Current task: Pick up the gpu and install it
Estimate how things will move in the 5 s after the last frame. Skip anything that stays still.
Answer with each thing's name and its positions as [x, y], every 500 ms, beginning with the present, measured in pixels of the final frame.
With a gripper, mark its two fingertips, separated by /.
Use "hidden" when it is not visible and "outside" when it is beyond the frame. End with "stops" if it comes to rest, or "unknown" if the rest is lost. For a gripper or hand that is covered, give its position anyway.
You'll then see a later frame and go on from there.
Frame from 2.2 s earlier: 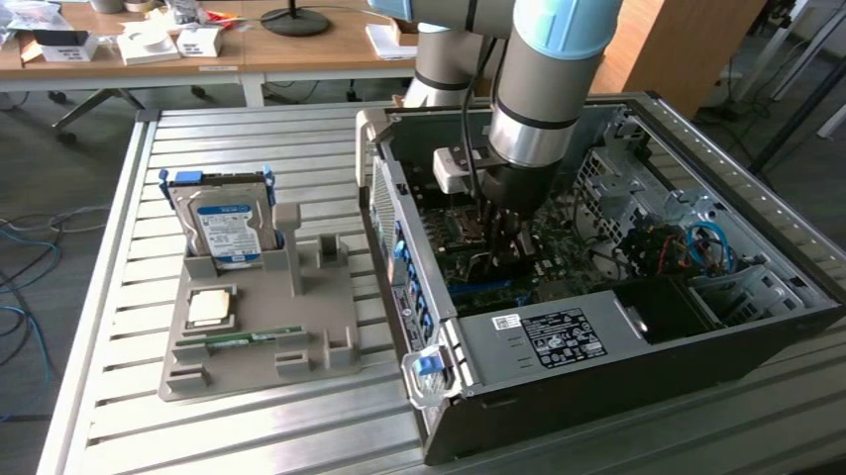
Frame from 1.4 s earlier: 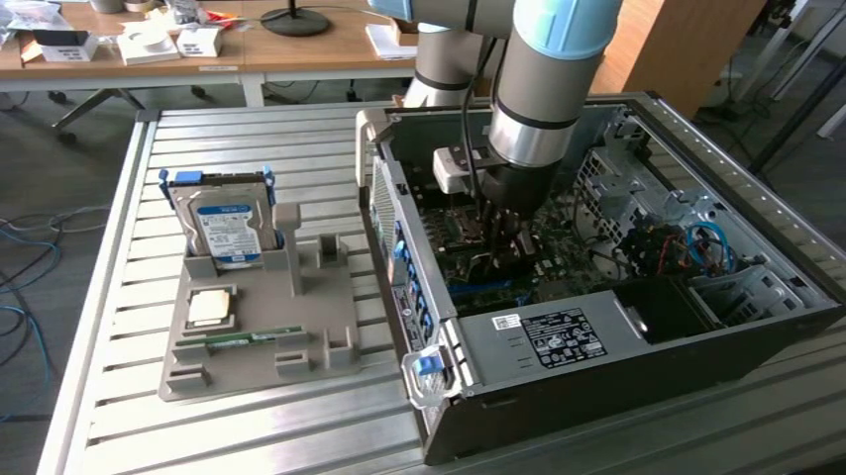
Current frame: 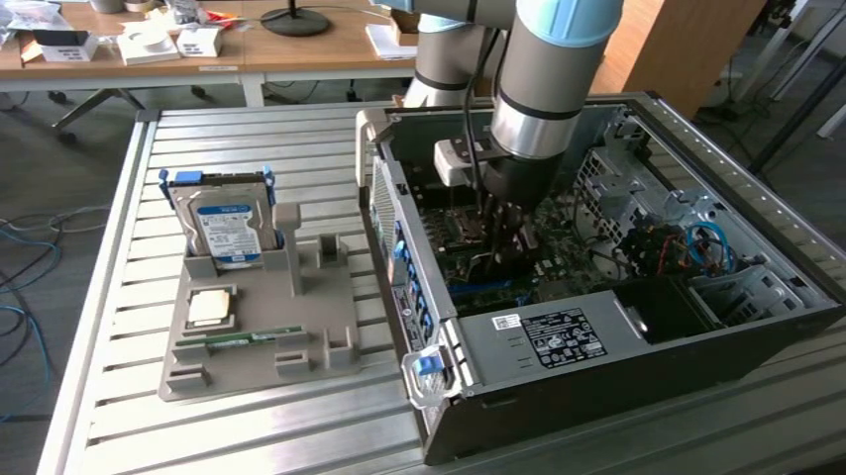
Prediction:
gripper: [489, 253]/[495, 267] [490, 247]/[497, 262] [492, 241]/[500, 255] [494, 234]/[502, 249] [496, 227]/[504, 242] [498, 221]/[506, 236] [500, 215]/[508, 230] [502, 208]/[511, 223] [504, 202]/[513, 217] stops

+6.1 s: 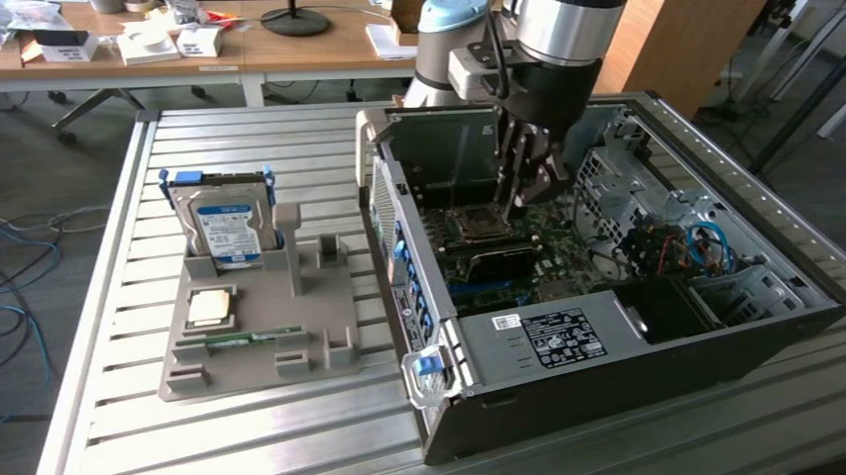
gripper: [505, 201]/[513, 215] [503, 205]/[512, 219] [502, 209]/[510, 224] [502, 210]/[510, 225] [502, 210]/[510, 225] [502, 210]/[510, 225] [504, 215]/[507, 220] [505, 217]/[506, 218] [505, 218]/[506, 218] [504, 223]/[504, 223] [502, 228]/[502, 229]

